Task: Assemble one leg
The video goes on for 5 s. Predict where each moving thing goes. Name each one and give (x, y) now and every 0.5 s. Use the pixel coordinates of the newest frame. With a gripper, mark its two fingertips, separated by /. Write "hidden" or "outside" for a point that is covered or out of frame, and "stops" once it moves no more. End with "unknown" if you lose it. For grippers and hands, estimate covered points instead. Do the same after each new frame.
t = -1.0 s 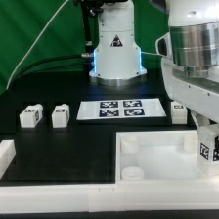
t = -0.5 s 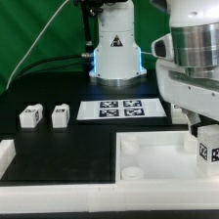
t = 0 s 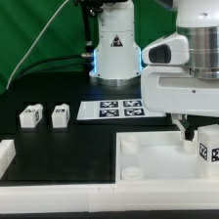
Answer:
gripper: (193, 140)/outside (192, 145)/outside (195, 146)/outside (201, 144)/outside (202, 142)/outside (209, 140)/outside (207, 137)/outside (198, 137)/outside (193, 142)/outside (191, 146)/outside (202, 144)/outside

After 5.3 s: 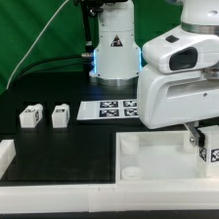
white table leg with tags: (211, 152) (214, 152) (213, 152) (212, 152) (211, 152) (211, 152) (211, 152) (211, 152) (211, 152) (205, 151) (187, 149)
white square tabletop: (168, 160) (168, 160) (168, 159) (168, 160) (168, 160) (168, 160) (168, 160) (168, 160) (167, 160) (162, 156) (148, 151)
gripper: (202, 143)/outside (204, 140)/outside (209, 138)/outside (213, 138)/outside (203, 134)/outside (194, 141)/outside (191, 147)/outside (201, 146)/outside (203, 145)/outside (197, 141)/(217, 146) (179, 138)/(198, 147)

